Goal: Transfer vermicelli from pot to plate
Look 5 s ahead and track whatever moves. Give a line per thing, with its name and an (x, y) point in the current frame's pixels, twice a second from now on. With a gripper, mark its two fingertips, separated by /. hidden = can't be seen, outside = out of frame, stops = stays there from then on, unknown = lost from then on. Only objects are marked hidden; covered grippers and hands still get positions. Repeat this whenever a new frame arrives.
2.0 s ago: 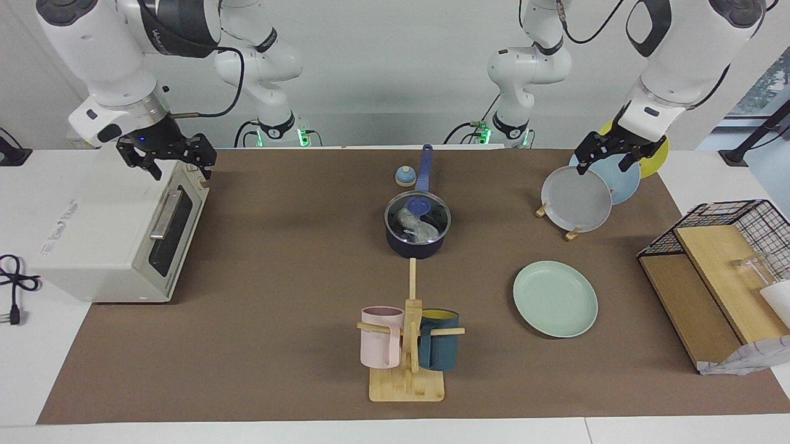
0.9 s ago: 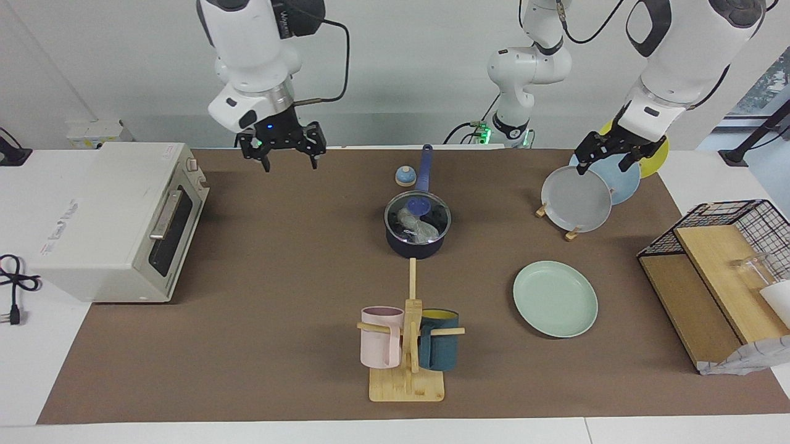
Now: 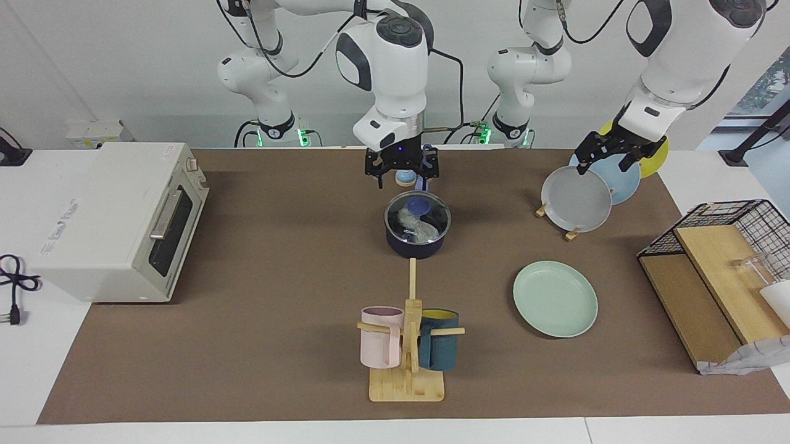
glass lid with blue knob: (417, 217) (417, 217) (417, 217) (417, 217) (417, 217) (417, 217) (417, 217) (417, 217) (399, 210) (348, 229) (273, 256)
robot's left gripper: (583, 172)/(623, 168) (587, 172)/(626, 168) (590, 172)/(628, 168) (590, 172)/(628, 168) (589, 172)/(628, 168) (588, 172)/(627, 168) (588, 173)/(627, 168) (588, 173)/(627, 169) (587, 174)/(626, 170) (524, 182)/(564, 179) (412, 204)/(446, 201)
robot's right gripper: (391, 189)/(429, 190) (409, 204)/(444, 205) (406, 211)/(441, 212) (403, 216)/(437, 217) (405, 213)/(437, 214) (406, 212)/(434, 213) (407, 212)/(430, 212) (406, 209)/(430, 210) (386, 202)/(412, 201) (312, 231)/(340, 226) (248, 255)/(276, 248)

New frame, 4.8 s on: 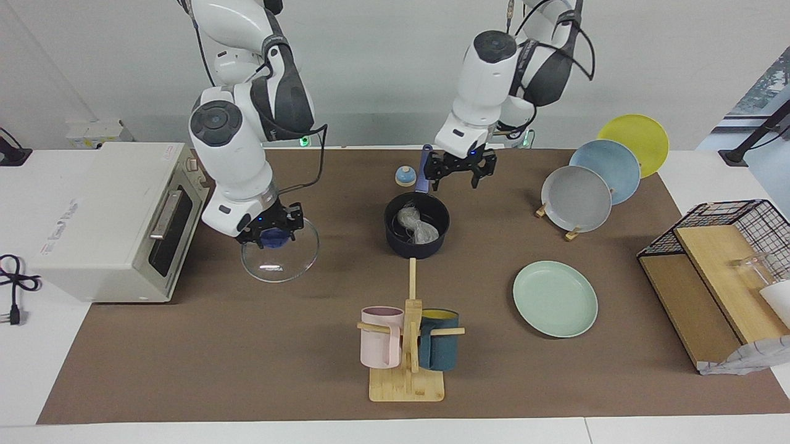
glass lid with blue knob: (279, 249) (265, 264) (268, 290) (270, 302) stops
white vermicelli bundle: (417, 226) (417, 226) (417, 226) (417, 226) (418, 228) (431, 223) (541, 250) (565, 268) (561, 280) (556, 293) (555, 295)
robot's left gripper: (437, 191)/(473, 188) (411, 215)/(444, 211) (398, 224)/(430, 222) (403, 228)/(422, 227) (414, 231)/(423, 231) (448, 204)/(458, 203) (558, 235)/(568, 235) (552, 279)/(560, 279) (550, 286)/(559, 286) (551, 286)/(569, 287) (579, 253)/(615, 253)
robot's right gripper: (264, 245)/(292, 238) (249, 267)/(276, 259) (252, 298)/(278, 291) (249, 302)/(281, 293) (220, 259)/(261, 249) (203, 182)/(247, 175) (180, 169)/(225, 165) (169, 164)/(214, 162) (157, 161)/(203, 160) stops

